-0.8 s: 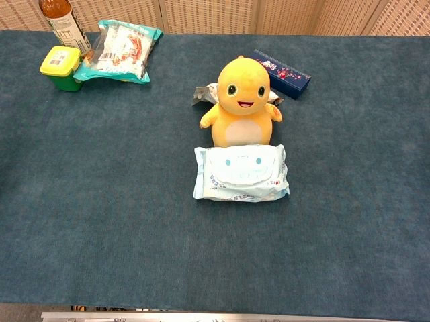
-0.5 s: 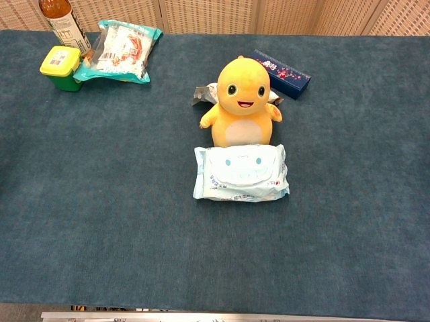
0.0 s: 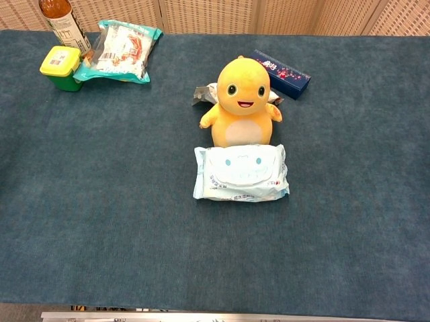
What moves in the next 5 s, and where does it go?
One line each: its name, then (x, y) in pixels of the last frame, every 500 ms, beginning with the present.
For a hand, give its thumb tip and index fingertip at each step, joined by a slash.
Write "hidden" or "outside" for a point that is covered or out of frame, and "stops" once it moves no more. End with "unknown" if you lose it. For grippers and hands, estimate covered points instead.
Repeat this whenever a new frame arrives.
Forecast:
five-fingered robot hand: outside outside (403, 106)/(398, 25) (340, 84)/(321, 25) (275, 92)/(257, 40) (233, 99)/(217, 47) (206, 106)/(192, 56) (205, 110)/(193, 62) (211, 102)/(200, 54) (206, 111)/(191, 61) (213, 115)/(199, 66)

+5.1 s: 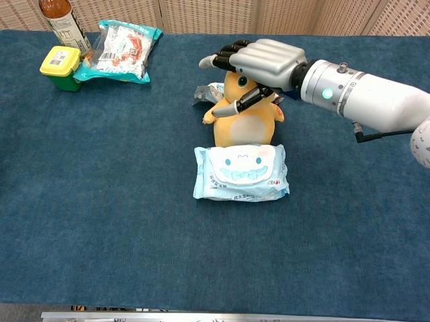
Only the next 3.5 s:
five-fingered robot hand: (214, 113)/(200, 65) (221, 97)/(212, 50) (216, 97)/(202, 45) (216, 105)/(204, 57) (225, 92)/(216, 46) (250, 68)/(244, 19) (324, 57)/(322, 0) (425, 94)/(429, 20)

